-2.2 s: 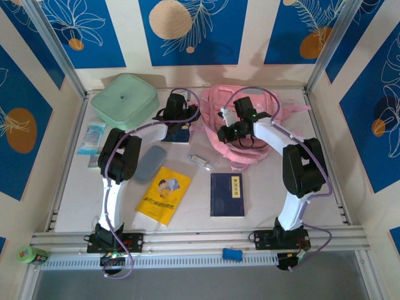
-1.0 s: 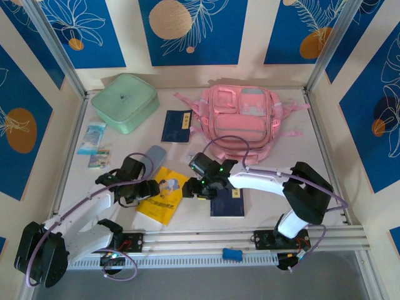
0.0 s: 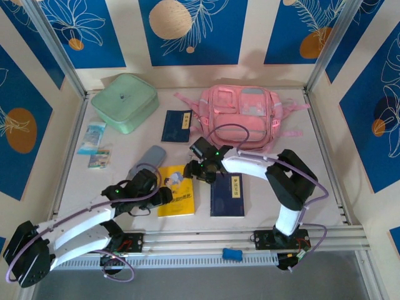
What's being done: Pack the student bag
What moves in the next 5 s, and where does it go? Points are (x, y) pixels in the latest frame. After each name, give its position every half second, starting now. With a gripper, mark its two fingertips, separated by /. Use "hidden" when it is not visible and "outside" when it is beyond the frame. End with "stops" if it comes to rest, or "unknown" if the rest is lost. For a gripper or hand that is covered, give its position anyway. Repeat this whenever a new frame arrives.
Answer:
yellow illustrated book: (175, 191) (175, 191) (175, 191) (175, 191) (175, 190) (184, 177) (193, 164) (199, 155) (203, 149) (207, 143) (209, 139)
robot's left gripper: (156, 200)/(169, 196) (155, 204)/(166, 201) (157, 203)/(166, 201) (157, 204)/(166, 201) (157, 204)/(166, 202) (156, 200)/(169, 196) (163, 177)/(176, 172) (182, 159)/(188, 155) (187, 152)/(188, 151) (197, 150)/(198, 149) (198, 147)/(199, 146)
robot's right gripper: (188, 176)/(201, 179) (187, 197)/(199, 198) (182, 196)/(194, 197) (180, 194)/(191, 195) (184, 195)/(188, 196) (191, 192)/(191, 193) (206, 169)/(207, 169) (211, 157)/(211, 157) (213, 155)/(214, 156) (214, 151)/(220, 157) (219, 146)/(220, 152)

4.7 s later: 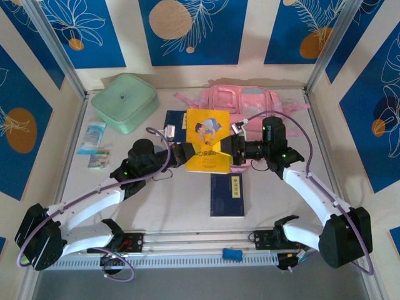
yellow illustrated book: (208, 141) (210, 139) (219, 137) (260, 136) (285, 136) (286, 136) (285, 138) (272, 135) (256, 132) (240, 128) (238, 126)
robot's left gripper: (198, 148)/(199, 147) (198, 146)/(199, 146) (198, 144)/(203, 143) (212, 130)/(222, 140) (230, 128)/(236, 141) (231, 131)/(236, 143) (234, 135)/(235, 136) (230, 116)/(231, 116) (229, 108)/(230, 108) (231, 104)/(232, 105) (230, 102)/(231, 102)
robot's right gripper: (213, 148)/(217, 155) (219, 148)/(220, 152) (230, 144)/(230, 145) (274, 141)/(275, 143) (287, 144)/(288, 146) (287, 143)/(288, 145) (285, 145)/(286, 147) (283, 154)/(283, 156) (257, 154)/(258, 156) (244, 132)/(245, 134) (241, 129)/(246, 134)

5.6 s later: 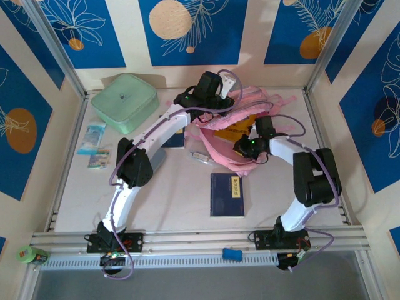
navy book with yellow label: (227, 195) (227, 195) (227, 195) (226, 195) (222, 193) (219, 192) (217, 192) (216, 192) (215, 193) (213, 191) (209, 180)
robot's left gripper: (231, 102)/(231, 102) (231, 102)/(232, 102) (230, 105)/(231, 105) (222, 114)/(229, 116) (199, 169)/(209, 168) (207, 190)/(215, 189) (198, 195)/(205, 193) (200, 197)/(206, 196) (198, 201)/(203, 200) (196, 201)/(202, 200) (176, 177)/(186, 173)
robot's right gripper: (235, 150)/(237, 151) (249, 138)/(249, 138) (249, 139)/(253, 141) (250, 154)/(258, 160) (234, 187)/(245, 191) (231, 200)/(243, 203) (228, 197)/(239, 200) (224, 198)/(233, 202) (223, 197)/(228, 199) (224, 196)/(225, 197) (217, 186)/(218, 186)

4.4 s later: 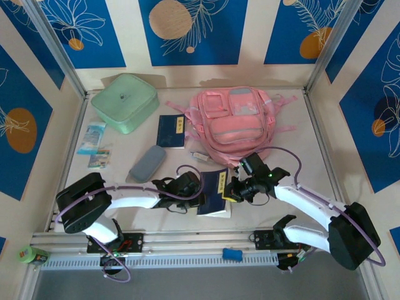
navy book with yellow label: (214, 193) (209, 186) (208, 157) (203, 151) (203, 145) (207, 138) (209, 136) (228, 137) (262, 141) (275, 144) (276, 145)
robot's left gripper: (197, 202)/(203, 201) (179, 181)/(189, 178) (184, 167)/(193, 163) (191, 161)/(198, 158) (196, 155)/(197, 155) (203, 147)/(203, 147) (203, 146)/(204, 146) (198, 140)/(205, 141) (212, 135)/(222, 145) (235, 132)/(242, 145) (237, 137)/(238, 140)
robot's right gripper: (224, 197)/(225, 197) (219, 189)/(219, 190) (219, 163)/(219, 163) (217, 157)/(217, 157) (216, 157)/(219, 159) (212, 154)/(217, 162) (216, 154)/(217, 156) (230, 152)/(230, 152) (261, 153)/(261, 154) (272, 154)/(273, 156) (271, 154)/(272, 155)

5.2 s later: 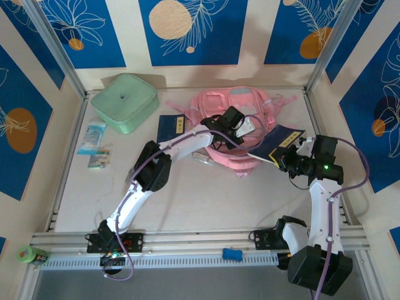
navy book with yellow label: (276, 144) (277, 149) (257, 138) (241, 128) (238, 124) (237, 120) (237, 119) hidden hidden hidden hidden
robot's left gripper: (237, 138)/(237, 138) (238, 115)/(239, 116) (236, 107)/(237, 107) (236, 105)/(236, 106) (236, 105)/(236, 106) (235, 104)/(236, 104) (234, 105)/(235, 105) (225, 111)/(232, 114) (166, 136)/(178, 134) (148, 140)/(159, 136) (153, 138)/(163, 135)
robot's right gripper: (271, 155)/(272, 156) (274, 161)/(275, 162) (248, 149)/(248, 150) (241, 130)/(243, 133) (244, 142)/(247, 145) (243, 143)/(243, 143) (252, 137)/(252, 137) (253, 141)/(257, 143) (212, 154)/(218, 155) (184, 148)/(192, 150) (180, 144)/(189, 146)

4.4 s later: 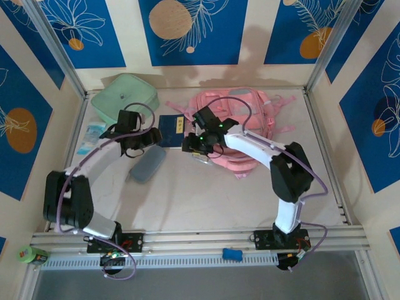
dark blue book with yellow label: (171, 131) (171, 131) (171, 131) (169, 131) (167, 131) (166, 131) (167, 129) (169, 126) (173, 119) (190, 122) (201, 124)
robot's left gripper: (146, 141)/(158, 137) (153, 137)/(163, 133) (156, 139)/(163, 135) (157, 141)/(163, 138) (154, 141)/(160, 139) (153, 142)/(159, 140) (153, 142)/(159, 140) (151, 139)/(158, 137) (140, 121)/(152, 115) (174, 129)/(181, 121) (191, 121)/(193, 117)
robot's right gripper: (186, 150)/(194, 151) (180, 145)/(189, 146) (178, 143)/(186, 144) (176, 142)/(184, 143) (176, 141)/(182, 142) (177, 139)/(179, 140) (172, 137)/(176, 137) (171, 134)/(172, 134) (184, 119)/(184, 119) (209, 130)/(210, 130) (216, 134)/(216, 134)

